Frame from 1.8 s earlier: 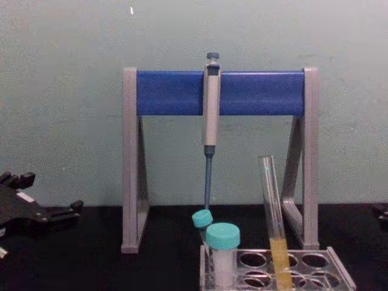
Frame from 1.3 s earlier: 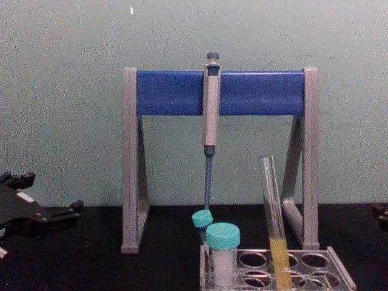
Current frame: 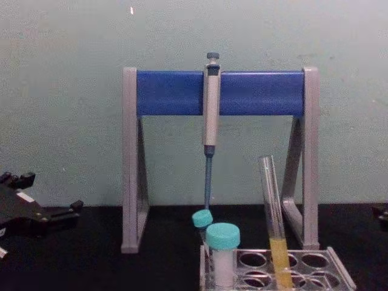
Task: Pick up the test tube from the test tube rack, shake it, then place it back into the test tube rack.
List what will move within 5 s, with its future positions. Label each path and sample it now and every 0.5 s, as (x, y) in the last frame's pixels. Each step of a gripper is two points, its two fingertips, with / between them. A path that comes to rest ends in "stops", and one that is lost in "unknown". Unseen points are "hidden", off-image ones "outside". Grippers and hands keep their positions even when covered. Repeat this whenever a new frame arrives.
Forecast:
robot's right gripper: (376, 208)/outside (377, 211)/outside (364, 229)/outside (317, 230)/(352, 205) (273, 214)/(308, 191) (253, 215)/(288, 195) (251, 216)/(286, 196) (255, 214)/(283, 197) (264, 209)/(276, 202) (267, 207)/(275, 203) (268, 205)/(276, 201)

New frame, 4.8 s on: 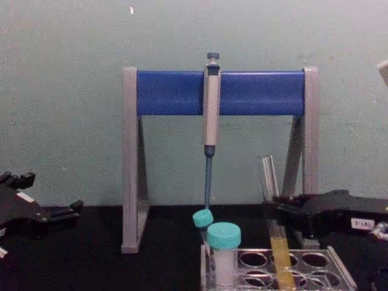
glass test tube with yellow liquid: (277, 229) (284, 222) (291, 204) (298, 184) (305, 164) (306, 169) (306, 182) (280, 174) (288, 165) (309, 165) (322, 165)
robot's right gripper: (267, 207)/(275, 203) (274, 200)/(282, 196) (289, 175)/(297, 172) (295, 136)/(303, 133) (297, 134)/(305, 131) (328, 139)/(336, 136) (312, 156)/(319, 152) (272, 147)/(280, 143) (284, 141)/(292, 137) (305, 140)/(313, 137) (318, 140)/(326, 137)

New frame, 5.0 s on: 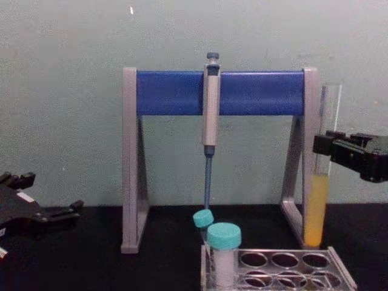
glass test tube with yellow liquid: (322, 165) (308, 171) (295, 177) (275, 166) (280, 158) (298, 159) (312, 163) (322, 171) (297, 180) (271, 170) (280, 161)
robot's right gripper: (318, 140)/(326, 137) (329, 149)/(336, 145) (297, 152)/(304, 147) (269, 141)/(277, 138) (277, 134)/(285, 131) (294, 137)/(303, 133) (307, 137)/(315, 133) (321, 147)/(329, 143) (293, 155)/(301, 150) (261, 144)/(270, 140) (265, 130)/(275, 128)

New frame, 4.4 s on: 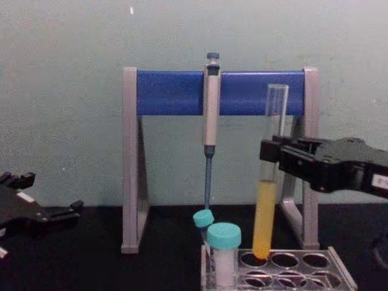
glass test tube with yellow liquid: (269, 172) (279, 163) (288, 154) (292, 150) (293, 150) (297, 150) (301, 160) (297, 175) (293, 187) (292, 202) (290, 217)
robot's right gripper: (265, 147)/(274, 142) (262, 133)/(270, 130) (286, 128)/(295, 126) (289, 128)/(298, 125) (290, 126)/(299, 124) (293, 126)/(302, 124) (297, 136)/(306, 133) (294, 151)/(302, 147) (290, 162)/(298, 158) (288, 179)/(296, 176) (286, 194)/(295, 190)

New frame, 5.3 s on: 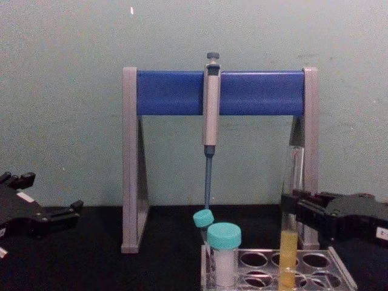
glass test tube with yellow liquid: (290, 222) (289, 229) (289, 229) (285, 229) (282, 229) stops
robot's right gripper: (286, 199)/(294, 196) (285, 207)/(293, 203) (285, 208)/(293, 204) (282, 207)/(294, 202) (272, 211)/(301, 198) (271, 214)/(308, 197) (325, 202)/(364, 186) (360, 238)/outside (355, 268)/outside (350, 274)/outside (350, 274)/outside

